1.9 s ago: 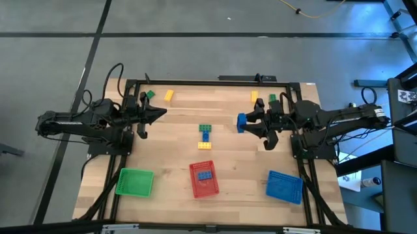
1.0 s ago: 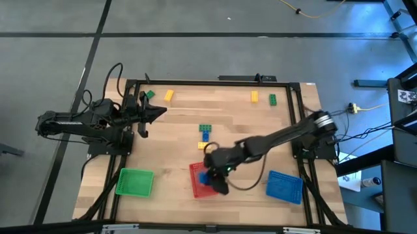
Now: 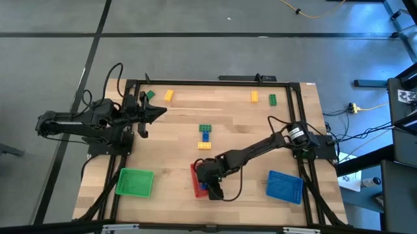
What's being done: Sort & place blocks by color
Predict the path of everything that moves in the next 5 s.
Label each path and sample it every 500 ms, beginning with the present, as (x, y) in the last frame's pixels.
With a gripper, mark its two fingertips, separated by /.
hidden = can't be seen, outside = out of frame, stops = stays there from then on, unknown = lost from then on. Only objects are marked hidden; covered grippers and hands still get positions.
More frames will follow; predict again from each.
robot's left gripper: (167, 109)/(167, 109) (167, 109)/(167, 109) (167, 109)/(167, 109) (167, 109)/(167, 109) (167, 109)/(167, 109) (167, 111)/(167, 111) (167, 112)/(167, 112) (170, 109)/(170, 115) (170, 109)/(170, 116) (179, 108)/(180, 115) (192, 115)/(197, 119)
robot's right gripper: (206, 189)/(205, 183) (206, 189)/(205, 181) (206, 191)/(205, 182) (208, 168)/(207, 159) (224, 145)/(223, 135) (236, 125)/(235, 116) (235, 119)/(234, 110) (235, 119)/(234, 110) (235, 118)/(235, 118) stops

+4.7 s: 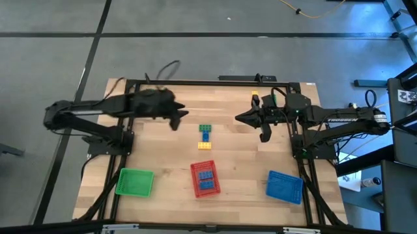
robot's left gripper: (185, 107)/(188, 112) (195, 127)/(201, 129) (205, 131)/(210, 134) (203, 129)/(209, 131) (203, 131)/(209, 133) (204, 133)/(210, 135) stops

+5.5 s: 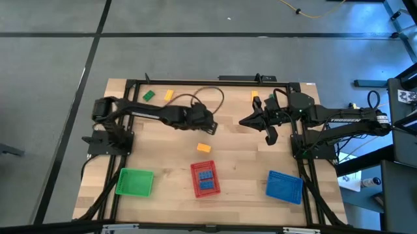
blue block: hidden (192, 101) (187, 110) (181, 121) (194, 144) (208, 166) hidden hidden hidden hidden hidden
robot's left gripper: (203, 120)/(208, 122) (192, 98)/(196, 101) (182, 107)/(181, 112) (183, 117)/(181, 122) (191, 126)/(189, 131) (209, 163)/(209, 169) (207, 173)/(208, 179) (207, 173)/(208, 179) (206, 173)/(207, 180) (207, 174)/(208, 182) (207, 175)/(208, 183)

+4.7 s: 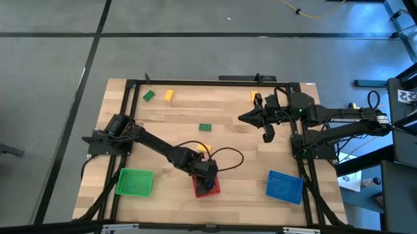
robot's left gripper: (207, 175)/(208, 183) (208, 176)/(208, 184) (208, 176)/(209, 184) (208, 173)/(209, 185) (211, 159)/(210, 171) (184, 107)/(186, 122) (180, 111)/(179, 116) (179, 121)/(179, 121) stops
robot's right gripper: (239, 118)/(239, 118) (239, 118)/(239, 118) (239, 118)/(239, 118) (239, 118)/(239, 118) (238, 119)/(238, 119) (239, 118)/(239, 118) (238, 117)/(238, 117) (238, 117)/(238, 117) (238, 117)/(238, 116) (237, 117)/(238, 110) (244, 94)/(253, 89)

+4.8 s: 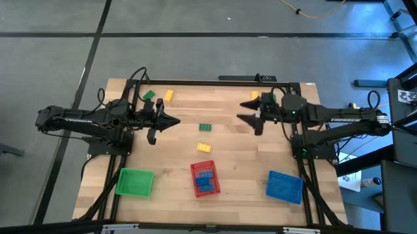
green block: (273, 99) (273, 99) (273, 99) (273, 99) (271, 99) (268, 98) (267, 98) (266, 91) (261, 80) (249, 93) (238, 106)
robot's left gripper: (180, 121)/(180, 121) (180, 121)/(180, 121) (180, 123)/(180, 123) (180, 118)/(180, 118) (180, 118)/(180, 118) (180, 119)/(180, 119) (180, 119)/(180, 119) (180, 119)/(180, 119) (180, 118)/(180, 118) (181, 119)/(181, 119) (191, 123)/(191, 123)
robot's right gripper: (237, 115)/(240, 104) (256, 87)/(268, 85) (266, 96)/(277, 97) (267, 96)/(278, 96) (264, 97)/(275, 97) (262, 98)/(272, 98) (264, 98)/(270, 98) (264, 95)/(269, 94) (256, 81)/(260, 80) (228, 108)/(230, 104) (229, 118)/(228, 112)

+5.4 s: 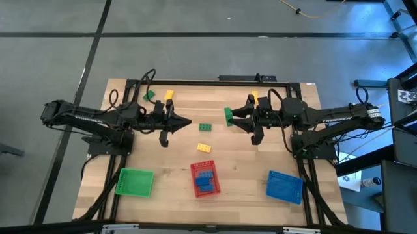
green block: (229, 116) (253, 162) (275, 185) (279, 185) (278, 182) stops
robot's right gripper: (229, 120)/(228, 114) (255, 168)/(255, 164) (281, 194)/(284, 190) (282, 186)/(284, 181) (277, 185)/(279, 180) (276, 185)/(277, 178) (276, 186)/(278, 178) (277, 186)/(280, 179) (279, 188)/(281, 180) (280, 188)/(282, 181) (279, 187)/(282, 177)

